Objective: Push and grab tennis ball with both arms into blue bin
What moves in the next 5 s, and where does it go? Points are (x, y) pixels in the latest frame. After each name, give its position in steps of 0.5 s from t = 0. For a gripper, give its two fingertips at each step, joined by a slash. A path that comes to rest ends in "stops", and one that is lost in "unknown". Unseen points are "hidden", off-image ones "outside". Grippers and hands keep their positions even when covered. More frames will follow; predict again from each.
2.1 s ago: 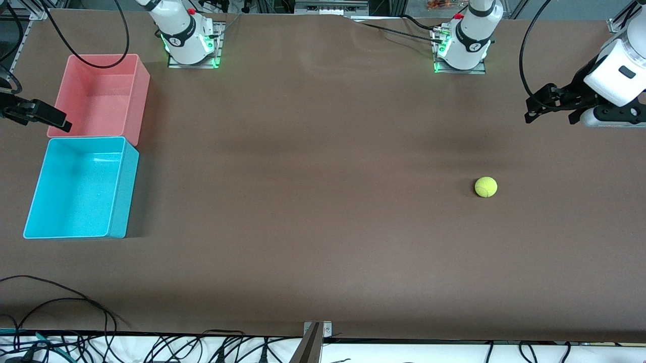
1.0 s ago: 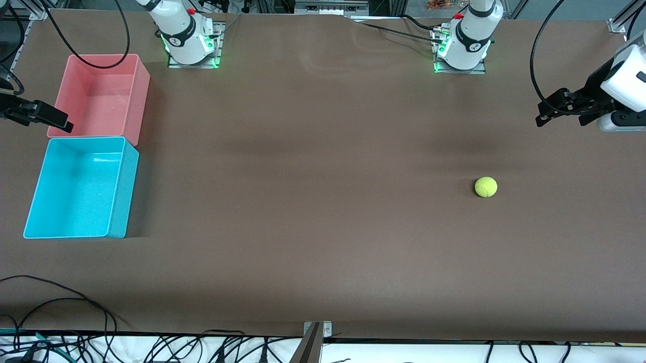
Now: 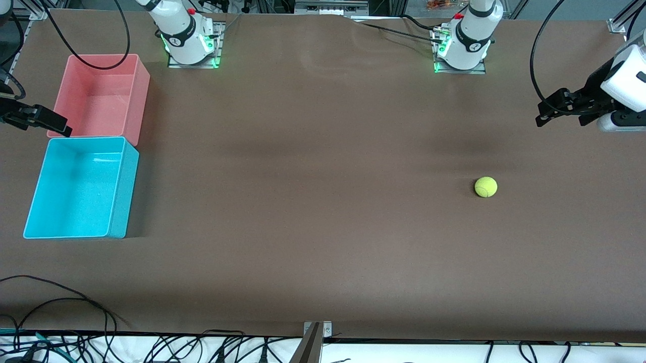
robot's left gripper: (539, 122)/(578, 122) (539, 122)/(578, 122) (539, 122)/(578, 122) (539, 122)/(578, 122) (539, 122)/(578, 122) (539, 123)/(578, 122) (543, 126)/(582, 124) (546, 127)/(586, 126) (540, 151)/(577, 149) (527, 155)/(562, 152) (517, 162)/(549, 159)
robot's right gripper: (29, 127)/(68, 133) (35, 128)/(73, 133) (36, 128)/(74, 134) (39, 129)/(77, 134) (40, 129)/(77, 134) (43, 130)/(80, 134) stops

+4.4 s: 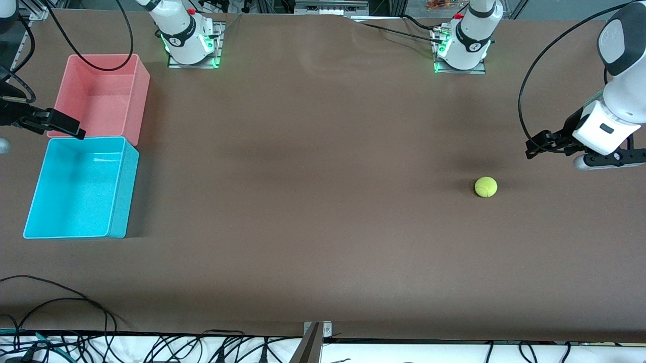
robot's left gripper: (528, 155)/(563, 152) (517, 161)/(550, 158) (516, 168)/(547, 172) (512, 163)/(534, 174) (527, 169)/(528, 170) (527, 170)/(527, 170) (527, 170)/(527, 170) (528, 170)/(528, 170) (531, 179)/(531, 179) (525, 178)/(525, 179) (518, 182)/(518, 182)

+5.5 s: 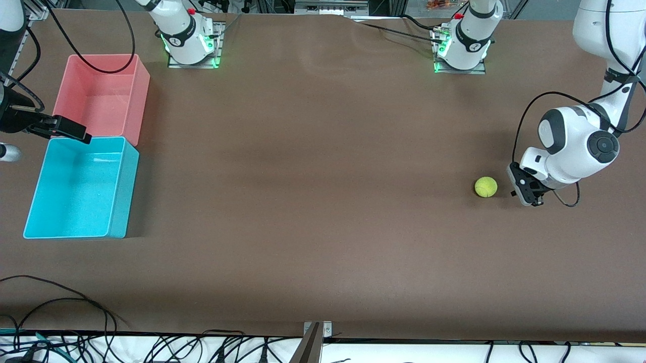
yellow tennis ball: (486, 187) (486, 187) (486, 187) (464, 184) (404, 178) (348, 175) (302, 176) (256, 178) (210, 179) (177, 186) (155, 195)
robot's left gripper: (514, 194)/(514, 194) (508, 190)/(508, 190) (504, 190)/(504, 190) (486, 190)/(486, 190) (449, 189)/(449, 189) (457, 190)/(457, 191) (456, 184)/(461, 195) (454, 177)/(466, 201) (454, 177)/(466, 201) (454, 176)/(466, 200) (492, 162)/(511, 187)

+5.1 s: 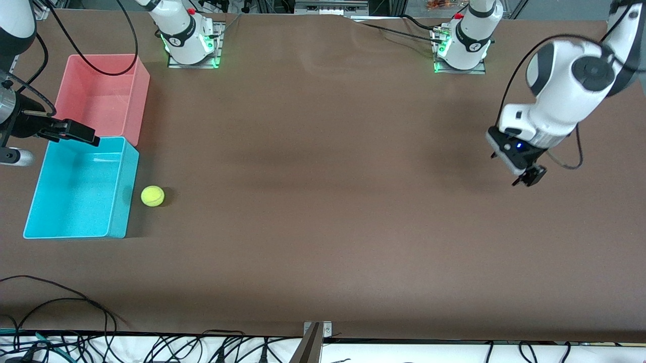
yellow tennis ball: (152, 196) (140, 202) stops
robot's left gripper: (495, 157)/(515, 183) (494, 150)/(513, 175) (510, 149)/(534, 174) (502, 141)/(530, 159) (510, 144)/(543, 160) (527, 132)/(567, 146) (527, 122)/(572, 125) (525, 124)/(567, 122) (528, 123)/(570, 119) (543, 120)/(584, 115) (537, 116)/(578, 111)
robot's right gripper: (60, 138)/(96, 142) (65, 137)/(101, 140) (82, 153)/(116, 139) (92, 181)/(114, 152) (123, 191)/(136, 163) (132, 198)/(136, 170) (127, 200)/(132, 173) (131, 209)/(136, 183) (134, 214)/(139, 190) (138, 214)/(143, 193) (141, 213)/(145, 196)

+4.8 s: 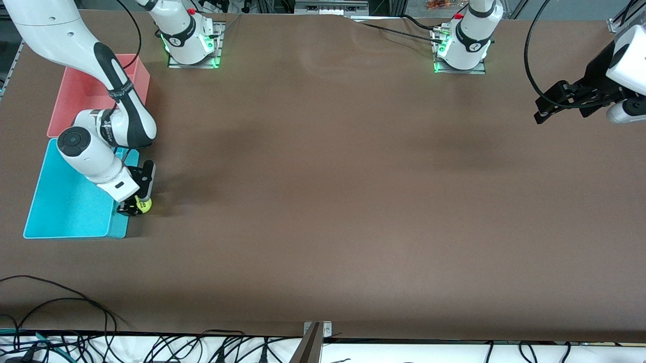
yellow tennis ball: (140, 203) (133, 196) (125, 190) (99, 179) (83, 169) (88, 169) (92, 168) (95, 169) stops
robot's right gripper: (139, 213)/(143, 196) (142, 209)/(145, 192) (121, 201)/(125, 180) (83, 192)/(91, 173) (77, 178)/(88, 162) (82, 174)/(94, 161) (85, 175)/(97, 163) (79, 178)/(97, 161) (70, 174)/(88, 156) (49, 171)/(69, 152) (32, 168)/(57, 149)

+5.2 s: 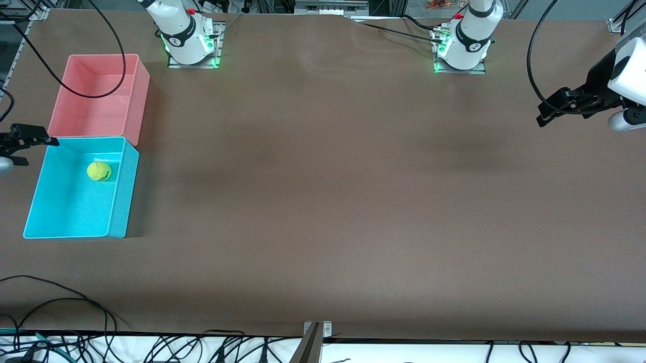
robot's right gripper: (30, 162)/(57, 143) (31, 139)/(65, 121) (55, 121)/(92, 106) (29, 123)/(71, 118) (18, 122)/(57, 126) (14, 122)/(57, 127) (22, 119)/(63, 126) (29, 121)/(69, 128) stops

